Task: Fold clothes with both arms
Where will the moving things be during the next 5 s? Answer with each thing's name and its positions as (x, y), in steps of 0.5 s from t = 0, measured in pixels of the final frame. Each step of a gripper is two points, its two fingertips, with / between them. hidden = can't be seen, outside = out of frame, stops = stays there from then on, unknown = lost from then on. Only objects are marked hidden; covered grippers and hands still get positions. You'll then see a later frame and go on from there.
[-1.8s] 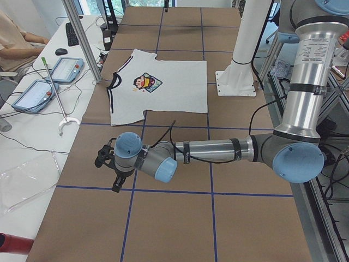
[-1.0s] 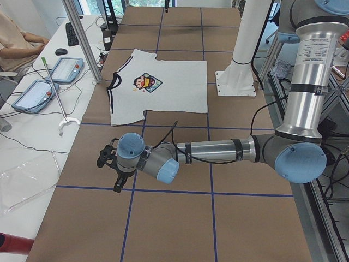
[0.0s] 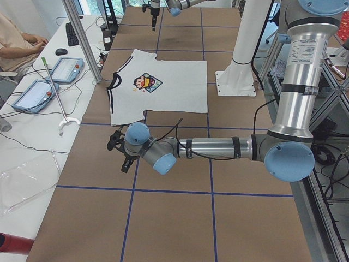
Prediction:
robot's right gripper: (154, 32)/(155, 27) (139, 41)/(142, 38) (135, 49)/(138, 45) (133, 51)/(136, 47) (133, 50)/(134, 49) (134, 48)/(134, 48) (135, 49)/(136, 47) (135, 50)/(137, 47) (134, 51)/(136, 48) (134, 50)/(134, 50) (133, 54)/(133, 54)

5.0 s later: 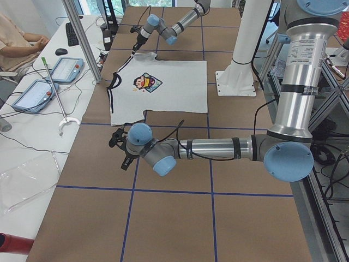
robot's left gripper: (126, 165)/(136, 150) (128, 166)/(137, 151) (130, 167)/(139, 152) (128, 159)/(135, 143) (121, 138)/(126, 124) (118, 130)/(120, 116) (117, 125)/(116, 112) (114, 127)/(112, 115) (112, 127)/(111, 117) (112, 123)/(111, 121) (111, 116)/(111, 115)
robot's right gripper: (133, 54)/(133, 54) (128, 61)/(128, 61) (127, 62)/(127, 62) (125, 62)/(129, 59) (137, 53)/(142, 51) (143, 49)/(147, 47) (145, 48)/(148, 46) stops

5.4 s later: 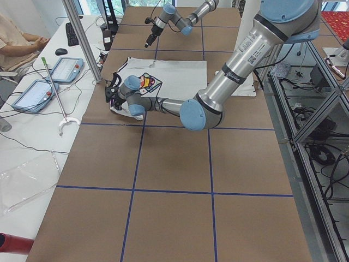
robot's left gripper: (114, 105)/(114, 105) (118, 95)/(118, 95) (116, 96)/(116, 96) (119, 95)/(118, 89) (130, 91)/(129, 84) (140, 92)/(140, 85) (143, 94)/(142, 86) stops
robot's right gripper: (146, 48)/(150, 46) (146, 48)/(150, 46) (146, 49)/(150, 47) (146, 52)/(150, 49) (161, 61)/(165, 57) (181, 60)/(186, 57) (192, 62)/(199, 58) (197, 63)/(203, 59) (201, 64)/(207, 60) stops

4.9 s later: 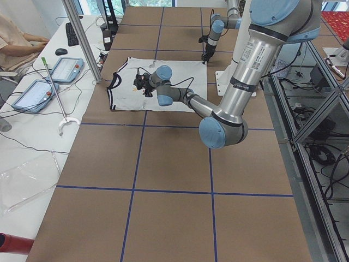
robot's left gripper: (144, 94)/(143, 87) (145, 96)/(144, 89) (159, 95)/(157, 87) (184, 98)/(181, 89) (202, 105)/(198, 98) (207, 110)/(203, 103) (208, 112)/(203, 105) (208, 113)/(204, 107) (207, 113)/(205, 110) (208, 110)/(208, 109) (214, 105)/(214, 105)
robot's right gripper: (203, 64)/(208, 62) (206, 61)/(206, 61) (206, 60)/(206, 60) (206, 60)/(206, 60) (206, 60)/(206, 60) (206, 60)/(206, 60) (206, 60)/(206, 60) (206, 60)/(206, 60) (206, 60)/(206, 60) (206, 60)/(206, 60) (209, 58)/(210, 58)

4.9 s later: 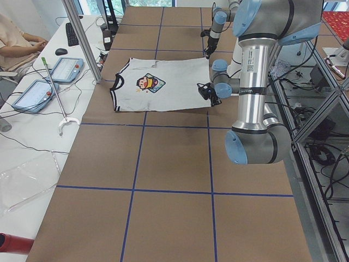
grey cartoon print T-shirt: (162, 85) (165, 84) (163, 84) (156, 84) (150, 85) (148, 85) stops
robot's left gripper: (212, 106)/(212, 106) (217, 101)/(216, 101) (205, 94)/(205, 93) (180, 94)/(180, 93) (158, 98)/(158, 98) (143, 101)/(143, 101) (132, 103)/(132, 102) (129, 107)/(129, 107) stops
robot's right gripper: (208, 59)/(208, 59) (213, 52)/(213, 52) (204, 47)/(204, 47) (183, 49)/(183, 49) (164, 45)/(164, 45) (148, 48)/(148, 48) (140, 51)/(141, 50) (138, 53)/(138, 53) (138, 53)/(138, 53) (137, 53)/(137, 53) (135, 52)/(136, 51)

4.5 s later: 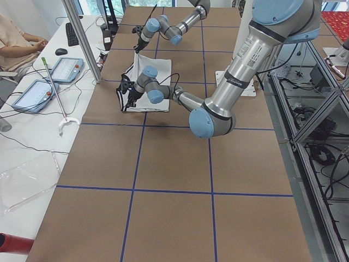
grey cartoon print T-shirt: (146, 85) (146, 85) (146, 85) (146, 85) (146, 85) (146, 85) (146, 85) (146, 85) (148, 84) (150, 84) (157, 82)
robot's left gripper: (127, 108)/(127, 107) (127, 108)/(126, 106) (126, 106)/(126, 103) (125, 106)/(125, 102) (125, 106)/(125, 102) (125, 106)/(125, 102) (125, 106)/(125, 102) (124, 106)/(124, 102) (124, 106)/(124, 102) (124, 105)/(124, 101) (126, 99)/(126, 95)
robot's right gripper: (137, 53)/(137, 53) (135, 52)/(136, 51) (139, 53)/(142, 52) (154, 54)/(158, 53) (161, 57)/(167, 55) (165, 59)/(171, 58) (166, 60)/(172, 59) (166, 61)/(172, 60) (168, 61)/(169, 61) (170, 58)/(170, 58) (191, 54)/(191, 54)

